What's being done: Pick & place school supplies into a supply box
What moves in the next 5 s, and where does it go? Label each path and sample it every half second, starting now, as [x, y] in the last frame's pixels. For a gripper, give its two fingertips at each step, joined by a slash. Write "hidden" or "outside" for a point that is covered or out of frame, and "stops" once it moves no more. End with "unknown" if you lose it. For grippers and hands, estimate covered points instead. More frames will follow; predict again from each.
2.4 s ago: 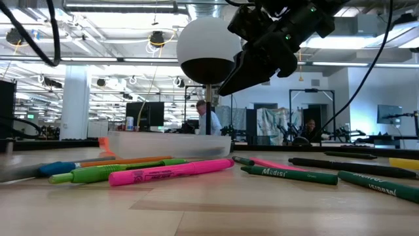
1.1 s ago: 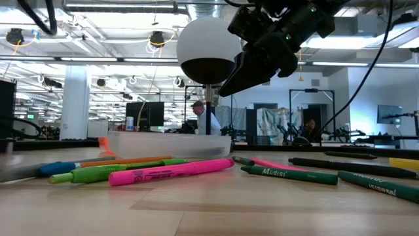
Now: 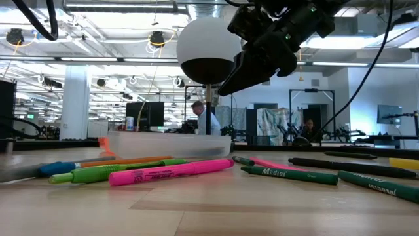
gray pen: hidden hidden hidden hidden [123, 104] [155, 116] hidden hidden hidden hidden hidden
robot's left gripper: outside outside outside [39, 108]/[37, 109] [136, 100]/[136, 101] [158, 117]/[158, 118] [156, 120]/[156, 121] [154, 112]/[153, 118] [153, 88]/[152, 96] [117, 20]/[118, 27] [112, 25]/[114, 32]
robot's right gripper: [222, 93]/[220, 93] [222, 93]/[220, 93] [222, 93]/[220, 93] [221, 93]/[219, 92] [225, 97]/[223, 96] [240, 111]/[237, 110] [262, 124]/[259, 122] [294, 124]/[292, 119] [337, 102]/[340, 97] [353, 106]/[358, 104] [339, 109]/[343, 110]

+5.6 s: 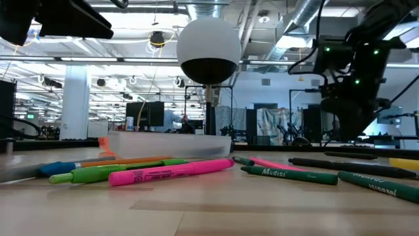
black pen: [350, 155] [350, 155] [350, 155] [348, 155] [348, 155] [333, 148] [265, 100] [213, 96] [195, 106] hidden hidden
robot's left gripper: [110, 28]/[111, 35] [110, 28]/[111, 35] [109, 31]/[110, 38] [108, 33]/[109, 40] [108, 33]/[109, 40] [107, 33]/[108, 40] [106, 35]/[105, 44] [102, 41]/[101, 50] stops
robot's right gripper: [343, 141]/[349, 140] [343, 151]/[354, 148] [345, 162]/[351, 160] [345, 159]/[346, 159] [345, 158]/[345, 158] [336, 154]/[336, 154] [260, 96]/[260, 96] [209, 95]/[209, 95] [194, 112]/[195, 111] [191, 111]/[191, 110] [198, 108]/[198, 106]

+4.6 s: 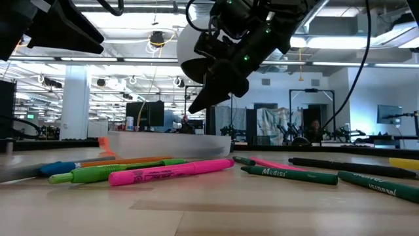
gray pen: [47, 169] [47, 169] [47, 169] [47, 169] [47, 169] [47, 169] [47, 169] [44, 169] [41, 168] [37, 167] [32, 167]
blue pen: [65, 168] [65, 168] [65, 168] [65, 168] [65, 168] [65, 168] [65, 168] [64, 168] [63, 168] [70, 169] [78, 169]
robot's left gripper: [102, 41]/[102, 50] [97, 50]/[96, 58] [85, 66]/[86, 72] [65, 102]/[72, 103] [83, 124]/[94, 121] [74, 147]/[85, 147] [78, 155]/[90, 155] [72, 160]/[83, 161] [51, 174]/[62, 177] [4, 183]/[8, 189] outside
robot's right gripper: [191, 111]/[191, 110] [208, 106]/[207, 104] [252, 70]/[249, 71] [260, 48]/[259, 51] [261, 60]/[260, 62] [265, 67]/[263, 69] [265, 69]/[264, 70] [266, 71]/[264, 72] [267, 74]/[265, 75] stops

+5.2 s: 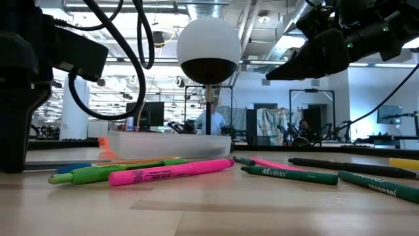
gray pen: [30, 167] [26, 159] [20, 119] [116, 107] [157, 113] hidden hidden hidden hidden hidden hidden
robot's left gripper: outside outside [9, 120]/[8, 121] [121, 104]/[121, 106] [161, 114]/[162, 115] [160, 117]/[160, 118] [158, 112]/[159, 116] [145, 85]/[145, 90] [131, 54]/[131, 60] [149, 56]/[150, 64] [156, 67]/[153, 75]
robot's right gripper: [268, 76]/[266, 77] [268, 76]/[266, 77] [268, 76]/[266, 78] [268, 76]/[266, 78] [272, 86]/[270, 87] [275, 91]/[273, 92] [276, 91]/[274, 93] [285, 89]/[281, 93] [302, 83]/[300, 89] [317, 119]/[317, 124] [337, 127]/[340, 130]

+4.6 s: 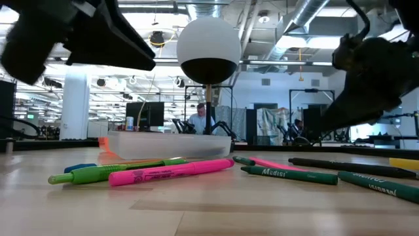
yellow highlighter: [415, 165] [415, 165] [415, 165] [417, 165] [418, 165] [417, 165] [413, 165] [377, 158] [321, 140] [263, 120] [204, 100]
robot's left gripper: [153, 57]/[153, 65] [154, 71]/[150, 79] [154, 72]/[150, 81] [158, 76]/[155, 84] [159, 76]/[155, 84] [158, 76]/[155, 84] [159, 77]/[156, 85] [160, 78]/[156, 86] [116, 83]/[110, 92] [103, 75]/[97, 84] [99, 81]/[92, 90]
robot's right gripper: [319, 126]/[320, 130] [345, 128]/[349, 131] [386, 148]/[391, 149] outside outside outside outside [375, 161]/[375, 160] [312, 123]/[312, 123] [233, 82]/[233, 82] [192, 88]/[193, 88]

